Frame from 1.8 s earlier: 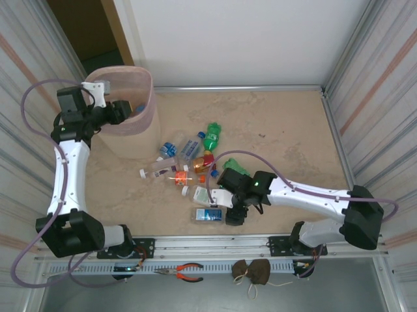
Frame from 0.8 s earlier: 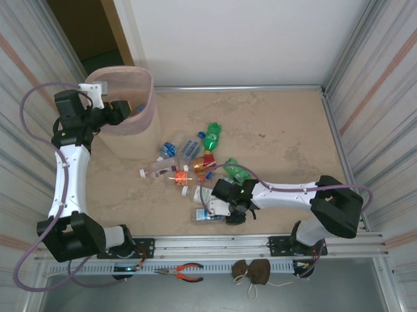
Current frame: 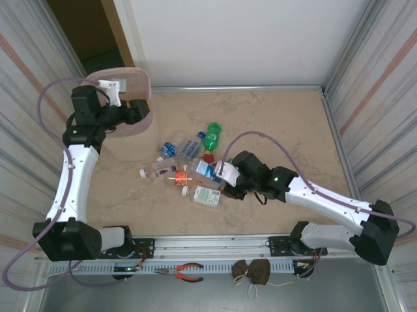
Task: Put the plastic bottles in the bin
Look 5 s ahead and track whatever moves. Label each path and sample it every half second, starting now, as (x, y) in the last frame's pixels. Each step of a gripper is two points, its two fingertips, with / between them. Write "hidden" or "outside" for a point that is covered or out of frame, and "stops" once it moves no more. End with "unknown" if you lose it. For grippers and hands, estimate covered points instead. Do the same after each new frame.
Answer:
clear bottle with blue and white label: (208, 172) (209, 132) (211, 116) (212, 110) (206, 107) (172, 93) (138, 79) (117, 71) hidden hidden hidden
robot's left gripper: (139, 103)/(150, 104) (181, 103)/(194, 105) (193, 109)/(208, 108) (205, 109)/(217, 110) (207, 109)/(215, 109) (190, 99)/(200, 99) (128, 67)/(141, 68) (109, 84)/(120, 82) (124, 106)/(135, 104) (125, 111)/(139, 108) (121, 102)/(136, 99)
robot's right gripper: (223, 188)/(226, 181) (216, 153)/(221, 149) (213, 138)/(219, 134) (213, 133)/(219, 130) (213, 133)/(219, 129) (214, 134)/(229, 125) (222, 130)/(238, 120) (223, 131)/(239, 121) (224, 131)/(241, 122) (227, 131)/(244, 124) (236, 144)/(251, 141)

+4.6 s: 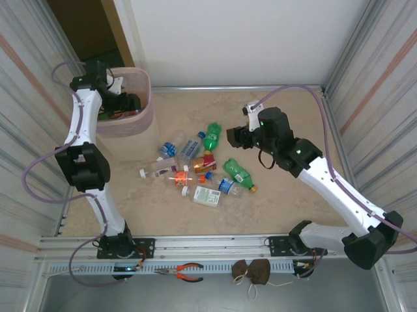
green bottle with yellow cap: (238, 174) (238, 174) (240, 173) (241, 172) (243, 171) (243, 155) (237, 138) (231, 129) (229, 128) (224, 124) (216, 118)
robot's left gripper: (124, 111)/(139, 108) (121, 101)/(136, 98) (125, 103)/(140, 99) (126, 101)/(140, 97) (128, 101)/(141, 97) (148, 97)/(161, 97) (185, 104)/(195, 111) (215, 119)/(222, 132) (226, 125)/(232, 137) (228, 127)/(232, 136) (218, 119)/(225, 127)
robot's right gripper: (230, 130)/(247, 124) (235, 148)/(250, 145) (227, 165)/(242, 158) (226, 170)/(238, 163) (229, 167)/(240, 162) (232, 144)/(244, 141) (228, 124)/(240, 121) (224, 114)/(234, 111) (222, 113)/(232, 109) (221, 113)/(232, 109) (235, 109)/(252, 105)

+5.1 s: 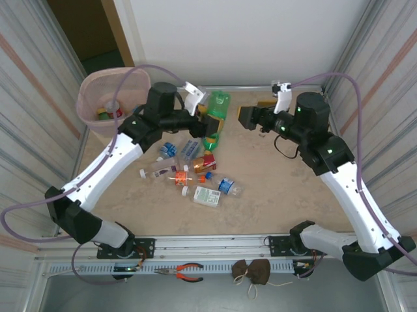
green bottle with yellow cap: (215, 117) (151, 86) (128, 84) (121, 94) (114, 103) (113, 108) (114, 110) stops
robot's left gripper: (213, 115)/(221, 123) (148, 81)/(162, 85) (101, 87)/(116, 86) (100, 100)/(114, 100) (107, 117)/(121, 116) (106, 117)/(123, 115) (105, 106)/(123, 104) (117, 103)/(132, 99) (123, 103)/(135, 99) stops
robot's right gripper: (240, 108)/(258, 104) (250, 110)/(269, 107) (250, 112)/(269, 109) (250, 112)/(268, 110) (250, 113)/(268, 110) (250, 114)/(269, 111) (246, 122)/(263, 121) (223, 155)/(239, 150) (200, 194)/(210, 180) (199, 200)/(206, 184) (197, 201)/(203, 184)

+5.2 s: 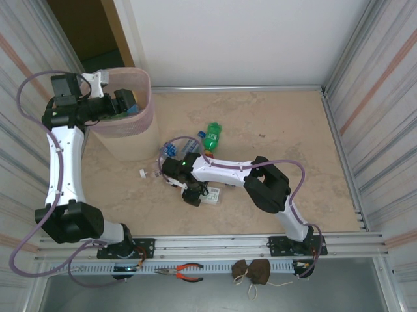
clear bottle with white cap and white-green label: (202, 194) (203, 177) (205, 159) (214, 129) (215, 118) (214, 118) (213, 120) (212, 122) (182, 93) (146, 80) (130, 86)
robot's left gripper: (124, 102)/(136, 98) (124, 103)/(136, 99) (132, 96)/(143, 97) (164, 94)/(172, 104) (195, 107)/(199, 127) (212, 116)/(213, 137) (214, 120)/(213, 136) (212, 119)/(212, 136) (181, 92)/(192, 103) (127, 79)/(142, 81) (126, 94)/(140, 92)
robot's right gripper: (197, 200)/(202, 185) (194, 200)/(200, 186) (198, 161)/(208, 152) (211, 126)/(222, 120) (215, 116)/(223, 107) (212, 122)/(218, 110) (211, 125)/(217, 113) (213, 126)/(222, 109) (225, 121)/(239, 106) stops

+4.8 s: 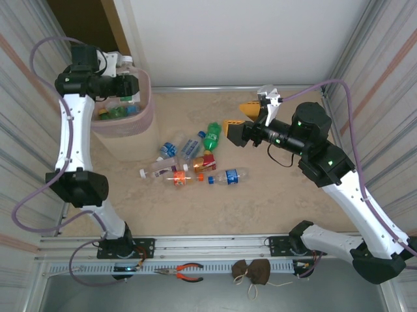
clear bottle with white cap and white-green label: (129, 81) (133, 96) (135, 106) (134, 109) (134, 110) (134, 110) (134, 110) hidden hidden hidden (134, 110)
clear bottle with blue cap and dark blue label: (229, 177) (229, 177) (229, 177) (229, 177) (229, 177) (229, 177) (229, 177) (233, 172) (240, 166) (242, 149) (238, 137)
robot's left gripper: (122, 87)/(137, 86) (133, 111)/(145, 108) (131, 114)/(147, 111) (125, 110)/(144, 106) (122, 103)/(141, 100) (122, 102)/(140, 100) (121, 104)/(140, 102) (122, 104)/(140, 102) (126, 101)/(143, 99) (157, 98)/(170, 103) (202, 120)/(212, 133)
robot's right gripper: (225, 121)/(240, 107) (225, 121)/(240, 107) (223, 121)/(239, 108) (225, 121)/(241, 114) (233, 127)/(249, 134) (240, 158)/(250, 176) (236, 164)/(241, 183) (237, 169)/(240, 182) (247, 159)/(251, 172) (244, 133)/(254, 141) (237, 119)/(247, 122)

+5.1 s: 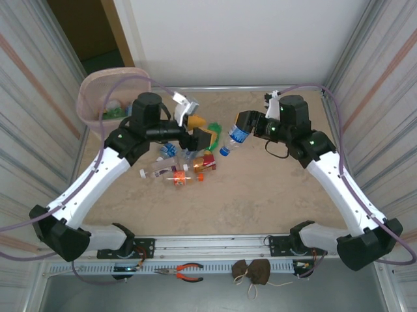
clear bottle with blue cap and dark blue label: (237, 135) (229, 138) (229, 137) (227, 136) (220, 131) (168, 103) (112, 81) (104, 90) (100, 99) (100, 109) hidden
robot's left gripper: (206, 123)/(216, 136) (224, 136)/(233, 149) (228, 133)/(235, 147) (229, 134)/(234, 144) (223, 132)/(228, 142) (165, 96)/(175, 103) (103, 79)/(115, 81) (91, 88)/(103, 89) (95, 101)/(107, 102) (99, 110)/(111, 110) (99, 112)/(116, 111)
robot's right gripper: (237, 119)/(247, 122) (229, 122)/(238, 124) (228, 122)/(238, 123) (227, 121)/(237, 123) (232, 116)/(249, 119) (251, 111)/(268, 115) (250, 112)/(266, 116) (246, 116)/(262, 121) (243, 122)/(258, 126) (243, 125)/(257, 130) (242, 127)/(255, 132)

